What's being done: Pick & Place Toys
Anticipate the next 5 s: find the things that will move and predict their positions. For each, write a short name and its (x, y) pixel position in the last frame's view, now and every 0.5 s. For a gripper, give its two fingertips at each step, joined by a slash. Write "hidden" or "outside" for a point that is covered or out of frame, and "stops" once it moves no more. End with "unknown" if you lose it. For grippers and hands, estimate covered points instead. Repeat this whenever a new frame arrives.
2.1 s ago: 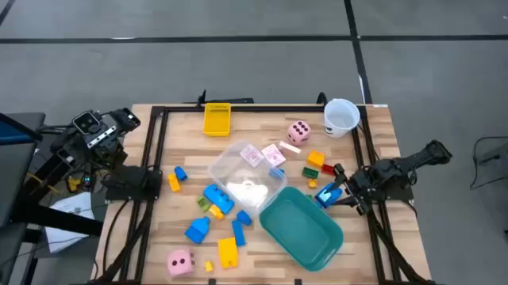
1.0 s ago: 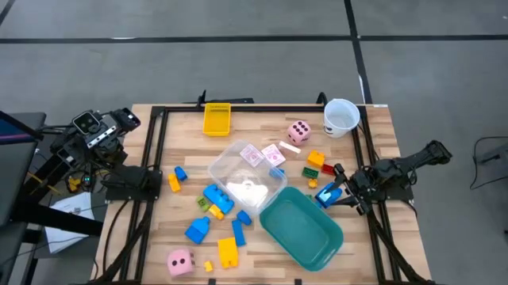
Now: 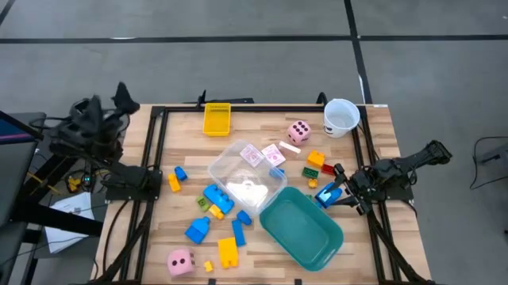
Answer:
robot's left gripper: (124, 85)/(99, 98) (151, 72)/(158, 95) (175, 78)/(182, 96) (180, 91)/(181, 114) (159, 79)/(153, 101) (157, 78)/(151, 99) (156, 80)/(148, 104) (156, 80)/(149, 104) (160, 75)/(160, 89) (164, 75)/(173, 82) (168, 73)/(180, 80)
robot's right gripper: (331, 205)/(324, 194) (331, 205)/(324, 194) (336, 172)/(331, 162) (415, 124)/(400, 117) (456, 101)/(439, 86) (442, 94)/(425, 78) (375, 92)/(369, 76) (312, 92)/(320, 78) (297, 77)/(309, 68) (295, 99)/(306, 91) (293, 118)/(302, 111)

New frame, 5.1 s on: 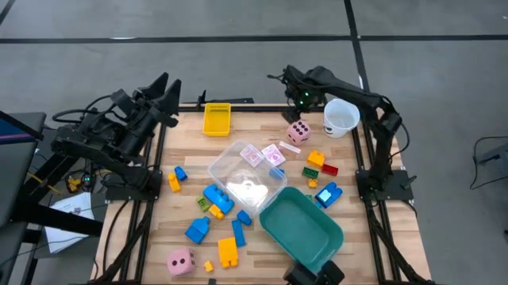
robot's right gripper: (293, 121)/(303, 114) (293, 128)/(303, 121) (293, 128)/(304, 122) (292, 129)/(302, 122) (290, 125)/(299, 119) (289, 130)/(298, 125) (282, 151)/(288, 146) (273, 155)/(280, 152) (293, 151)/(305, 146) (296, 147)/(307, 140) (296, 129)/(307, 121)

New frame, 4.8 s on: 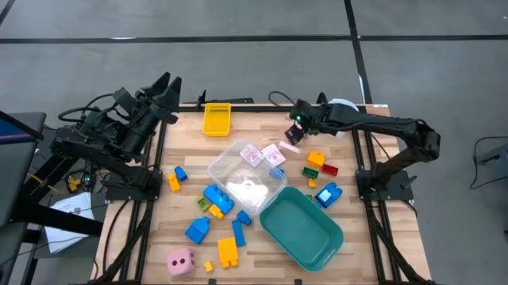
robot's left gripper: (170, 72)/(179, 77) (169, 72)/(179, 75) (168, 69)/(176, 70) (171, 71)/(179, 72) (178, 76)/(187, 78) (177, 76)/(186, 78) (177, 76)/(186, 77) (177, 76)/(186, 77) (179, 77)/(189, 79) (185, 79)/(193, 87) (186, 80)/(193, 88)
robot's right gripper: (294, 128)/(306, 120) (296, 131)/(307, 123) (295, 133)/(305, 124) (295, 132)/(303, 124) (297, 133)/(305, 124) (294, 130)/(302, 121) (292, 133)/(300, 124) (293, 132)/(300, 123) (293, 143)/(301, 133) (300, 134)/(310, 125) (294, 137)/(303, 128)

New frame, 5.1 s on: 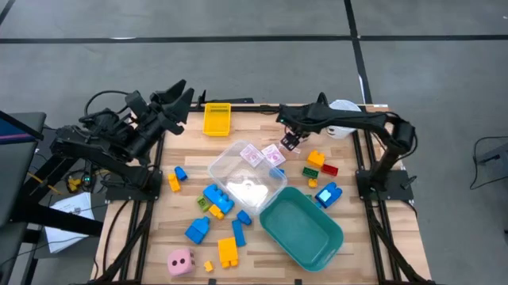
pink foam die: (298, 135) (297, 135) (297, 135) (298, 134) (300, 133) (302, 132) (311, 152) (309, 197) (307, 229) (310, 247) (306, 249)
robot's left gripper: (186, 80)/(193, 88) (186, 80)/(193, 89) (186, 80)/(193, 89) (186, 80)/(193, 89) (186, 80)/(193, 89) (187, 81)/(192, 91) (187, 81)/(193, 92) (184, 86)/(188, 98) (187, 98)/(189, 114) (189, 104)/(191, 120) (190, 104)/(191, 121)
robot's right gripper: (292, 138)/(301, 129) (292, 140)/(301, 130) (291, 138)/(299, 128) (293, 138)/(298, 130) (295, 134)/(297, 132) (297, 131)/(299, 129) (316, 145)/(316, 144) (313, 191)/(313, 191) (318, 229)/(319, 229) (318, 238)/(318, 238) (318, 224)/(318, 224)

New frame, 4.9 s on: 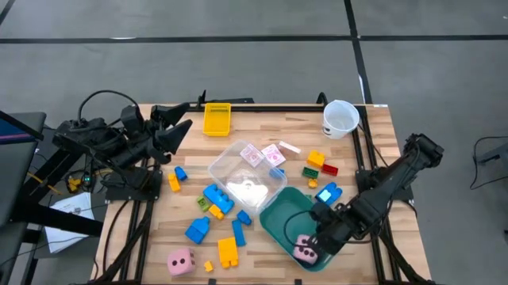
pink foam die: (181, 262) (181, 262) (181, 262) (181, 262) (181, 262) (181, 262) (181, 262) (181, 262) (181, 262) (194, 253) (228, 232)
robot's left gripper: (189, 104)/(191, 120) (195, 115)/(198, 135) (207, 166)/(208, 183) (176, 234)/(176, 251) (170, 238)/(169, 261) (176, 242)/(178, 261) (175, 248)/(175, 263) (176, 250)/(176, 256) (177, 250)/(178, 255) (187, 245)/(188, 248) (216, 233)/(216, 234)
robot's right gripper: (318, 232)/(318, 232) (320, 188)/(320, 188) (333, 158)/(333, 156) (341, 161)/(339, 151) stops

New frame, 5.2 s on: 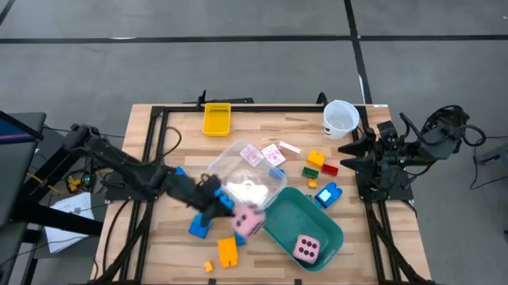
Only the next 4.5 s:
pink foam die: (248, 220) (267, 220) (286, 220) (297, 219) stops
robot's left gripper: (236, 215)/(236, 215) (280, 207)/(280, 207) (285, 213)/(285, 213) (284, 212)/(284, 212) (271, 197)/(271, 197) (238, 193)/(238, 193) (215, 210)/(215, 210) (195, 208)/(203, 214) (188, 218)/(206, 230) (188, 220)/(205, 231)
robot's right gripper: (342, 161)/(339, 150) (347, 157)/(343, 145) (349, 158)/(345, 145) (349, 158)/(345, 145) (348, 154)/(345, 141) (347, 151)/(345, 138) (346, 151)/(344, 138) (346, 154)/(343, 141) stops

